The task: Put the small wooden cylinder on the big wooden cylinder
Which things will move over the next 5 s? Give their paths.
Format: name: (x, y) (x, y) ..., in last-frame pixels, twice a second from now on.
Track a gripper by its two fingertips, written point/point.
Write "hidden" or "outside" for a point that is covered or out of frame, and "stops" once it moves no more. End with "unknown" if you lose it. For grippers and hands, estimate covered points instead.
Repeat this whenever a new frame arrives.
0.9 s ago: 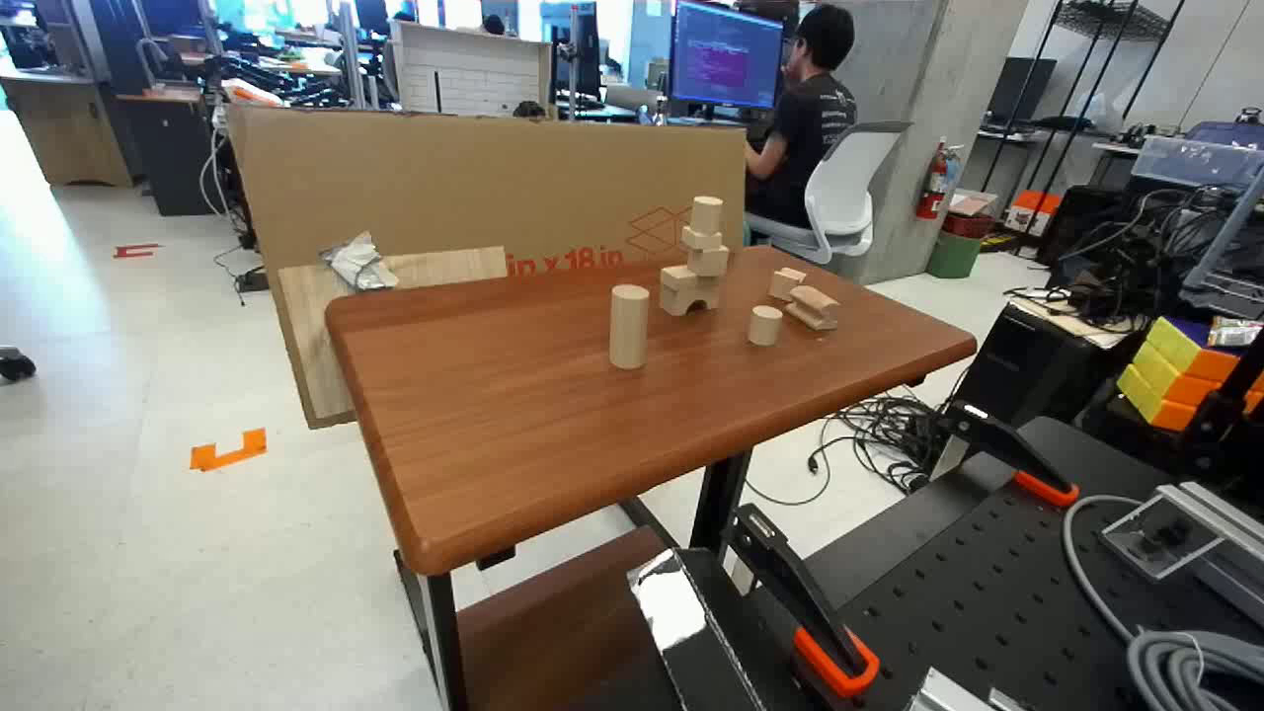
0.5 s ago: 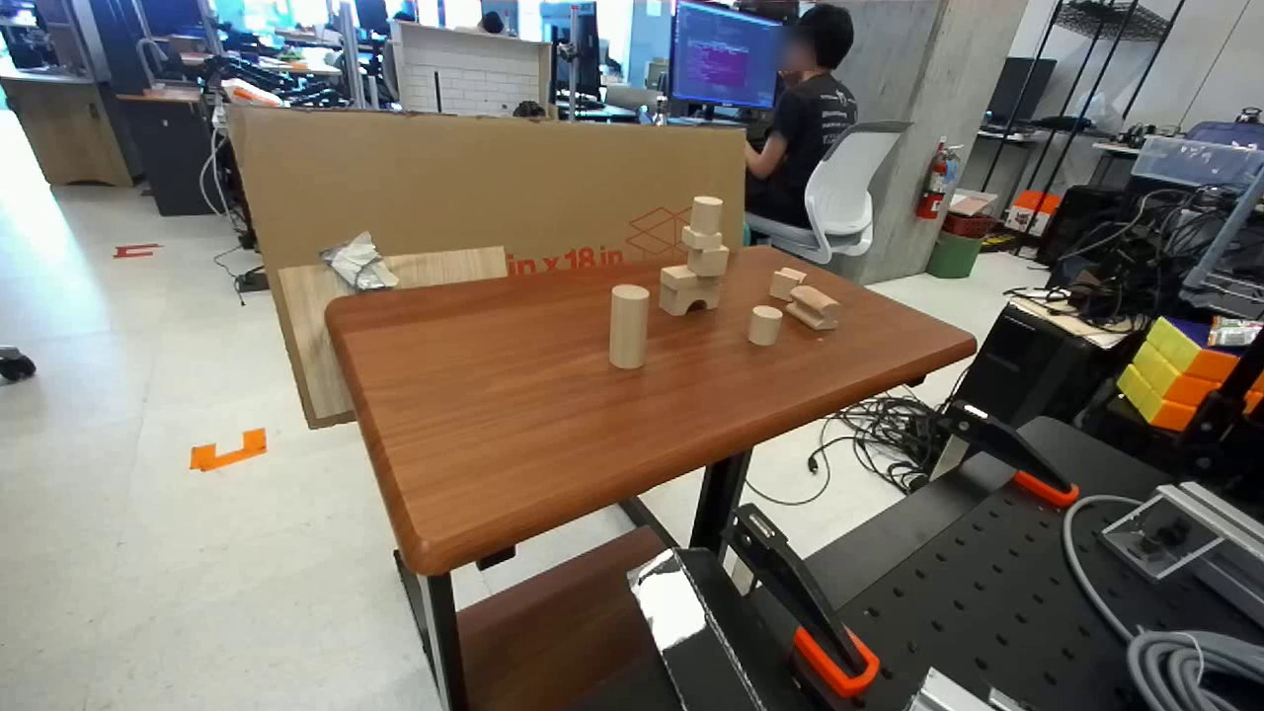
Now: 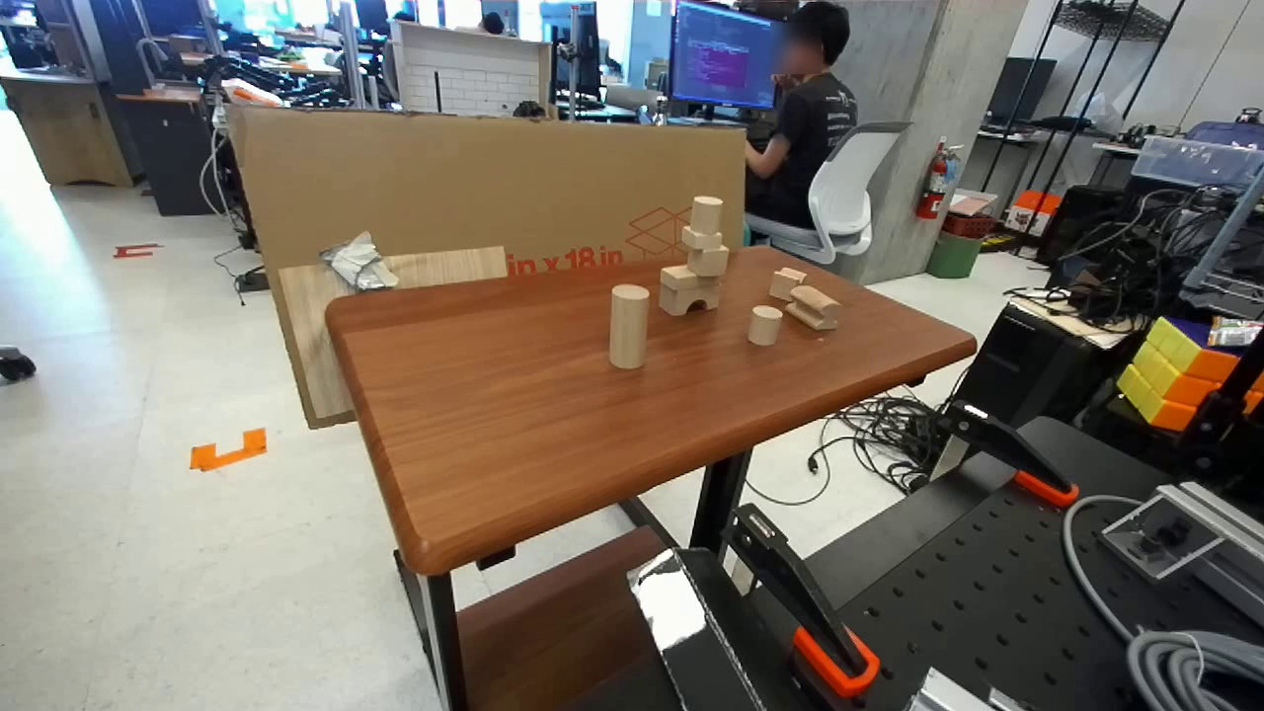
small wooden cylinder: (764, 326) (764, 326) (764, 326) (764, 326) (764, 326) (774, 320) (747, 273) (702, 224) (672, 219) (660, 245) (644, 261)
gripper: outside (936, 151)/(866, 154) (855, 289)/(787, 306) (822, 316)/(759, 338) (793, 332)/(752, 347) (785, 334)/(763, 342) (767, 292)/(743, 301) (710, 236)/(680, 239) (687, 232)/(657, 234) (676, 263)/(646, 266) (664, 276)/(633, 280)

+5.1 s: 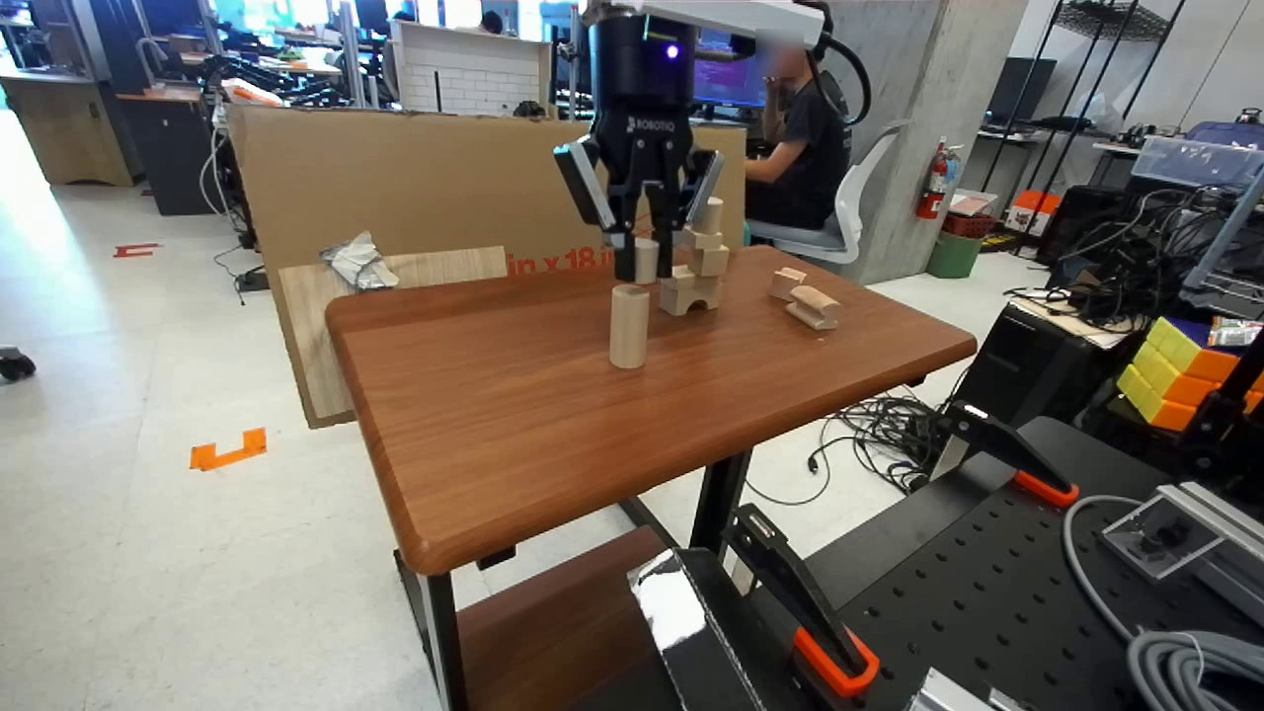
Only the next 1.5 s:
gripper: (660, 278)/(630, 282) (648, 290)/(616, 294) (662, 283)/(603, 290) (688, 219)/(592, 225)

